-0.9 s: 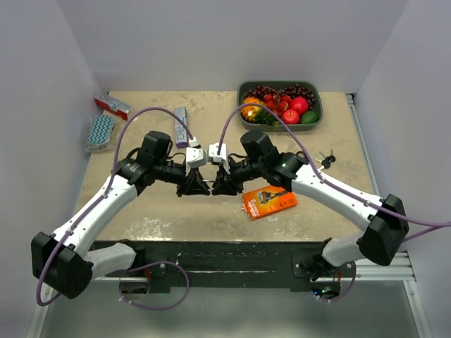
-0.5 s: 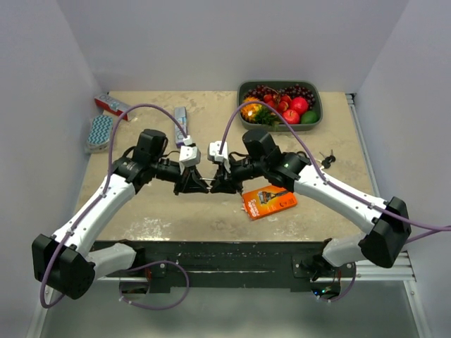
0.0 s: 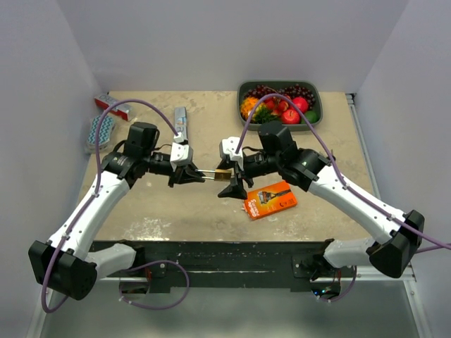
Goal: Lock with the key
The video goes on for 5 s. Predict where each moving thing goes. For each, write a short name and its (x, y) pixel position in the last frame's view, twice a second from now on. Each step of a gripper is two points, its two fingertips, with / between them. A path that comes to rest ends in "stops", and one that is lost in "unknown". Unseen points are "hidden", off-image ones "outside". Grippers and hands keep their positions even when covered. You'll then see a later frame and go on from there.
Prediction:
brass padlock: (216, 175) (214, 176) (217, 157) (214, 137) (209, 135) (203, 136) (200, 136) (199, 137) (195, 142) stops
small silver keys: (235, 177) hidden (235, 177) hidden hidden hidden (213, 161) hidden (207, 160) stops
robot's left gripper: (205, 177)/(205, 178) (205, 178)/(205, 179) (190, 138)/(204, 149) (186, 141)/(199, 128) (198, 147)/(211, 134) (204, 145)/(212, 135) (206, 144)/(213, 133) (202, 145)/(207, 136) (199, 147)/(205, 138) stops
robot's right gripper: (218, 195)/(215, 171) (217, 183)/(217, 177) (221, 165)/(222, 162) (215, 145)/(217, 144) (204, 143)/(207, 142) (199, 147)/(202, 146) (201, 145)/(204, 144) (198, 148)/(209, 141) (205, 151)/(212, 145) (206, 156)/(211, 152) (206, 156)/(206, 156)

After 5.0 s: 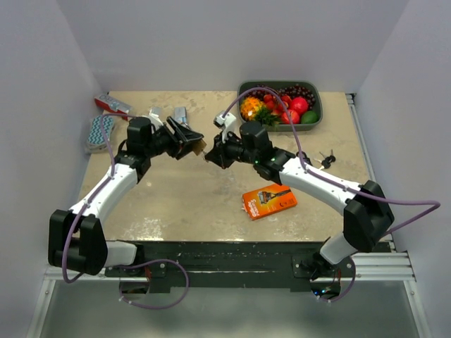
brass padlock: (193, 140) (178, 129) (187, 155) (200, 163) (207, 162) (209, 160) (212, 156) (210, 159) stops
small silver keys: (206, 157) (221, 158) (232, 165) (230, 165) (230, 165) (232, 164) stops
robot's left gripper: (195, 145)/(201, 135) (179, 135)/(186, 126) (186, 158)/(199, 155) (195, 172)/(207, 170) (202, 167)/(215, 166) (205, 162)/(218, 162) (206, 157)/(220, 157) (204, 163)/(218, 162) (203, 164)/(218, 163) (202, 163)/(223, 162) (197, 145)/(219, 148)
robot's right gripper: (207, 156)/(207, 156) (223, 158)/(223, 158) (234, 163)/(234, 163) (234, 162)/(234, 162) (231, 160)/(239, 158) (223, 155)/(242, 150) (224, 144)/(244, 138) (226, 144)/(246, 138) (226, 144)/(247, 138) (228, 145)/(249, 139) (235, 129)/(258, 122)

